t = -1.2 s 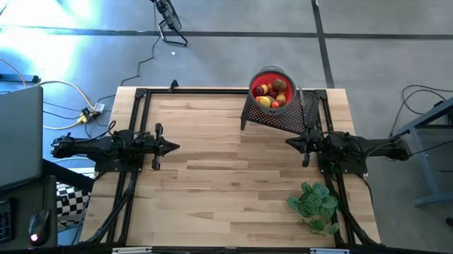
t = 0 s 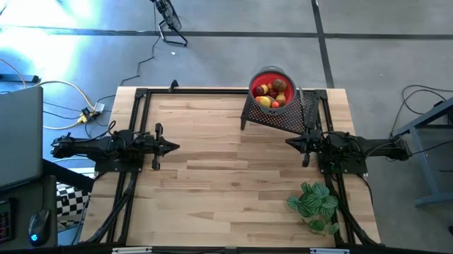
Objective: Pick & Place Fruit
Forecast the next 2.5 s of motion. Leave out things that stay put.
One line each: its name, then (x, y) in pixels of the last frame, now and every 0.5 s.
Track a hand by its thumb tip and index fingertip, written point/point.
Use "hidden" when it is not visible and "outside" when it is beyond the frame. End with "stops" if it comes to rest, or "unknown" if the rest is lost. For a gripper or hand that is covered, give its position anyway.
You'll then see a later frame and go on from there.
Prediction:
human hand: outside outside (4, 237)/(8, 221) (19, 229)/(35, 212) stops

